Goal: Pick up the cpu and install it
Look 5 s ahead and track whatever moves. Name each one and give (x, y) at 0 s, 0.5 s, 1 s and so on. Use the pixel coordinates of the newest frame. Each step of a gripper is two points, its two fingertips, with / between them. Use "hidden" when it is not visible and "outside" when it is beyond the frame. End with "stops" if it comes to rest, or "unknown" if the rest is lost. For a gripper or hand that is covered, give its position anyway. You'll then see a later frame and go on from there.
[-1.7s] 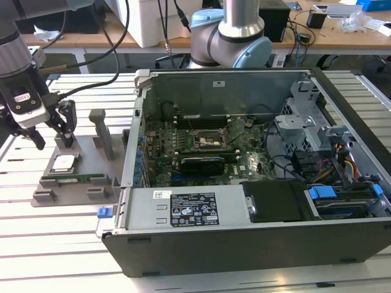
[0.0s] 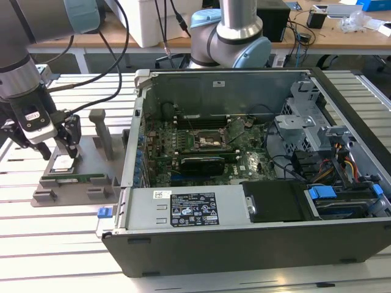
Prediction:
gripper: (73, 156)/(49, 157) (74, 157)/(51, 159) (73, 158)/(50, 160) (73, 160)/(50, 162) (73, 161)/(51, 163) (74, 162)/(52, 164) stops

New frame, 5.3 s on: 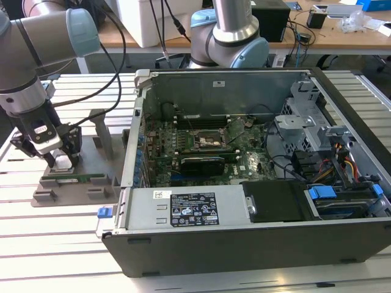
silver square CPU chip: (64, 162) (62, 159) (59, 155) (56, 150) (53, 145) (49, 139) (44, 131) (38, 121) (32, 111) (27, 101) (21, 90)
gripper: (73, 163)/(54, 165) (72, 161)/(52, 163) (70, 156)/(49, 158) (67, 150)/(46, 152) (65, 146)/(43, 148) (62, 140)/(40, 142) (57, 132)/(35, 134) (53, 123)/(29, 125) (46, 109)/(21, 111) (39, 96)/(13, 97) (37, 92)/(11, 94)

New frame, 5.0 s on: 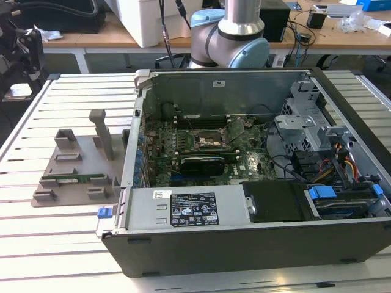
silver square CPU chip: (21, 90) (24, 90) (34, 90) (46, 89) (59, 88) (73, 88) (86, 88) (103, 87) (117, 87) (130, 87) (147, 86)
gripper: (37, 92)/(11, 94) (38, 92)/(11, 94) (49, 92)/(23, 94) (63, 91)/(37, 93) (76, 91)/(50, 93) (88, 91)/(63, 93) (101, 90)/(76, 92) (118, 90)/(93, 92) (131, 89)/(106, 91) (144, 89)/(119, 91) (161, 88)/(137, 90)

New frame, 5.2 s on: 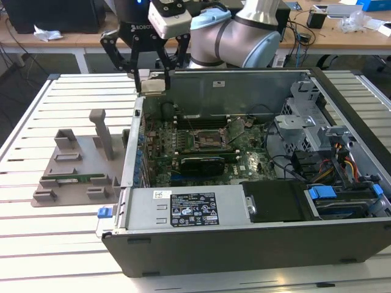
silver square CPU chip: (153, 86) (161, 86) (169, 86) (175, 86) (183, 86) (191, 86) (197, 86) (203, 86) (206, 86) (209, 87) (212, 87)
gripper: (166, 88)/(142, 90) (174, 88)/(150, 90) (182, 88)/(158, 90) (189, 88)/(165, 90) (195, 88)/(172, 90) (203, 88)/(179, 90) (208, 88)/(185, 90) (214, 88)/(191, 90) (218, 88)/(194, 90) (221, 88)/(197, 90) (224, 89)/(201, 90)

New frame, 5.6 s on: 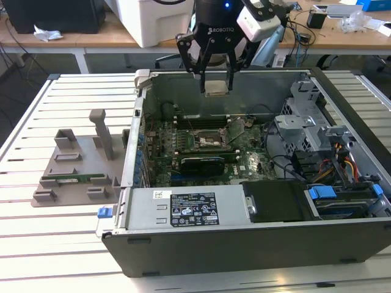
silver square CPU chip: (216, 87) (219, 88) (221, 90) (222, 93) (221, 95) (220, 98) (219, 100) (218, 103) (217, 109) stops
gripper: (227, 89)/(204, 91) (230, 90)/(208, 92) (232, 91)/(210, 93) (232, 94)/(210, 96) (231, 97)/(209, 99) (229, 99)/(208, 100) (228, 101)/(208, 103) (227, 104)/(207, 106) (226, 109)/(206, 110) stops

